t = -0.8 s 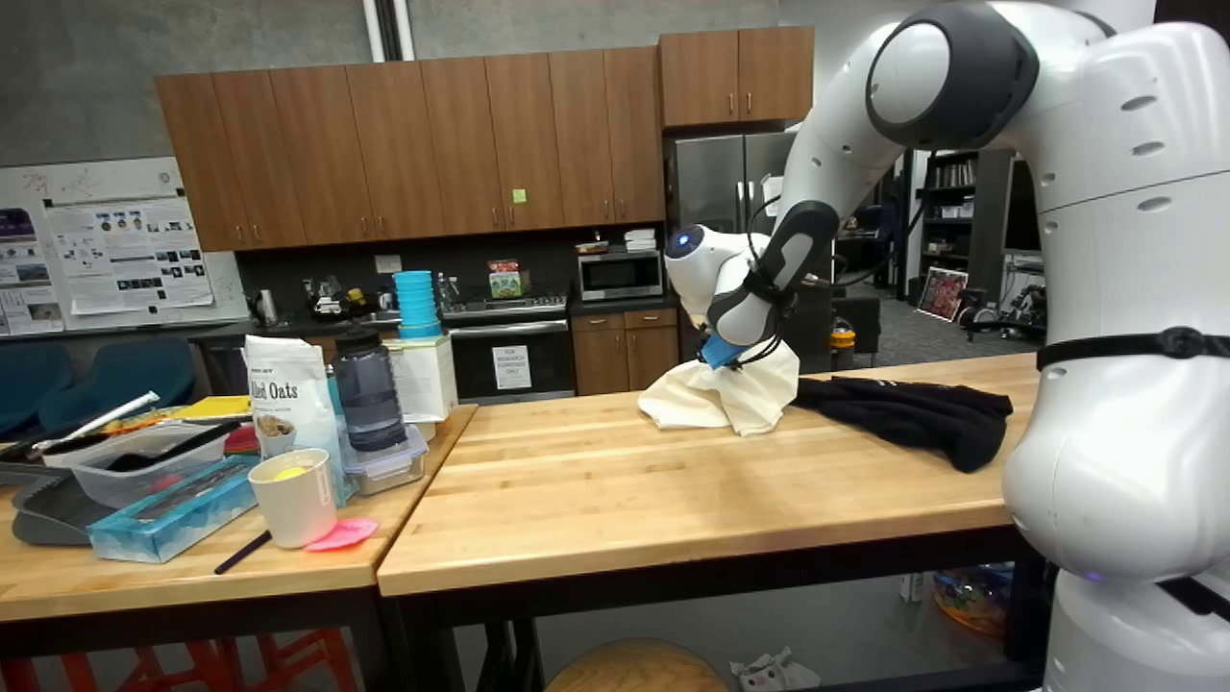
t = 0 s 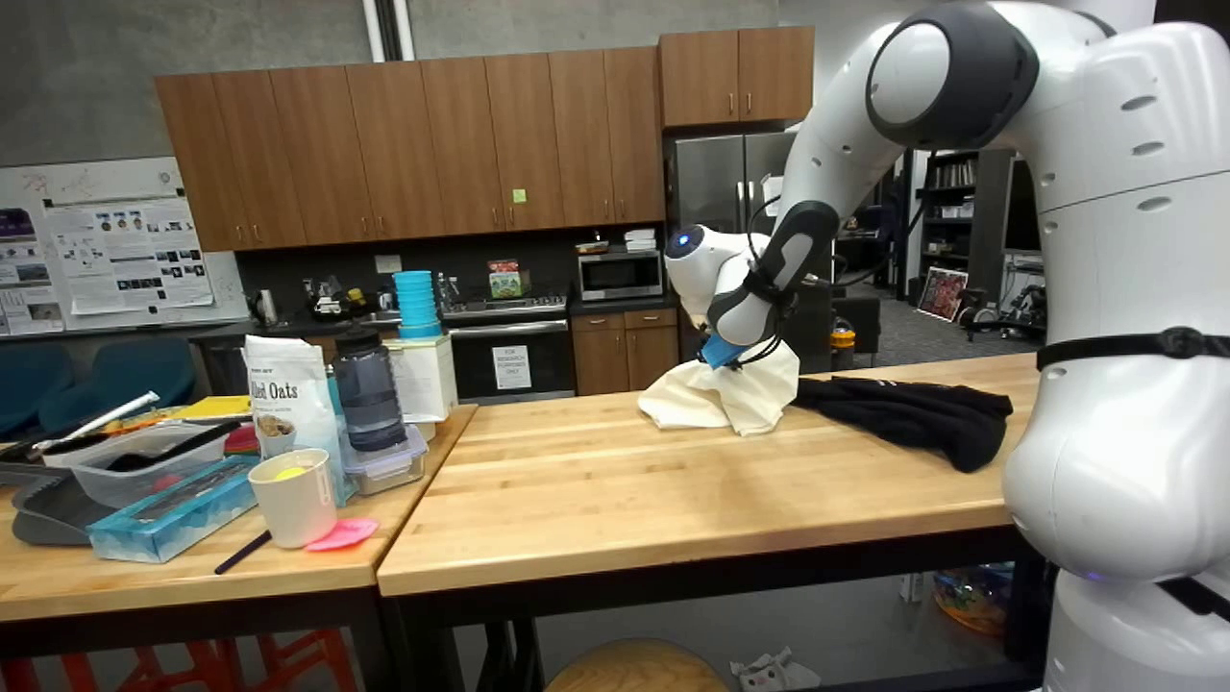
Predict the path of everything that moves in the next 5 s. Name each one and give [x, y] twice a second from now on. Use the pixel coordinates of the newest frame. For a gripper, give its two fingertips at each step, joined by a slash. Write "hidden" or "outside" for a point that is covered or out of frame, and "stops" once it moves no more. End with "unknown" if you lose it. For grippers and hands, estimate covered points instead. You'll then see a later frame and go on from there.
cream cloth: [726, 390] [726, 390] [726, 390] [726, 390] [728, 390] [746, 384] [745, 381] [716, 382] [692, 387] [680, 395] [668, 403]
gripper: [735, 366]/[735, 366] [735, 366]/[735, 366] [735, 366]/[735, 366] [735, 366]/[735, 366] [737, 365]/[737, 365] [759, 357]/[759, 357] [756, 350]/[756, 350] [718, 350]/[718, 350] [690, 355]/[690, 355] [656, 382]/[656, 382] [673, 392]/[673, 392]

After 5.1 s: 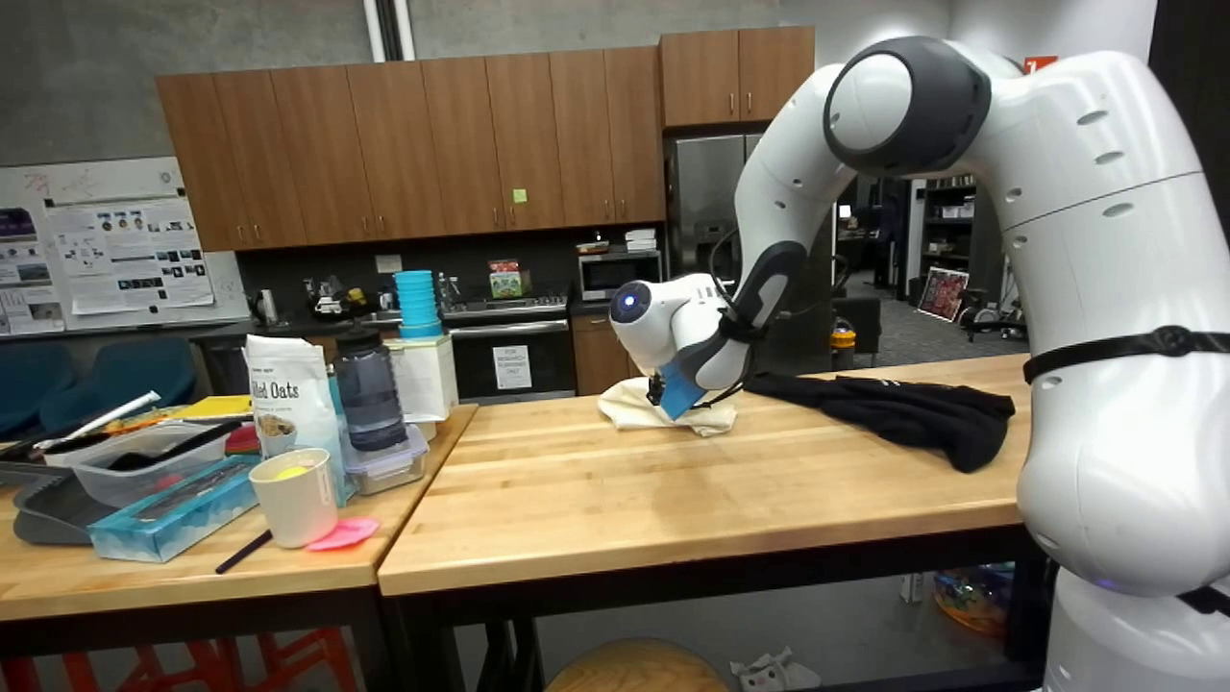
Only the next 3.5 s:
cream cloth: [665, 406] [698, 408] [732, 411] [702, 382] [663, 347] [641, 360] [641, 392] [642, 392]
gripper: [686, 398]/[686, 398] [744, 424]/[744, 424] [785, 429]/[785, 429] [717, 349]/[717, 349] [660, 278]/[660, 278] [638, 257]/[635, 259] [637, 244]/[615, 255] [637, 242]/[611, 256]

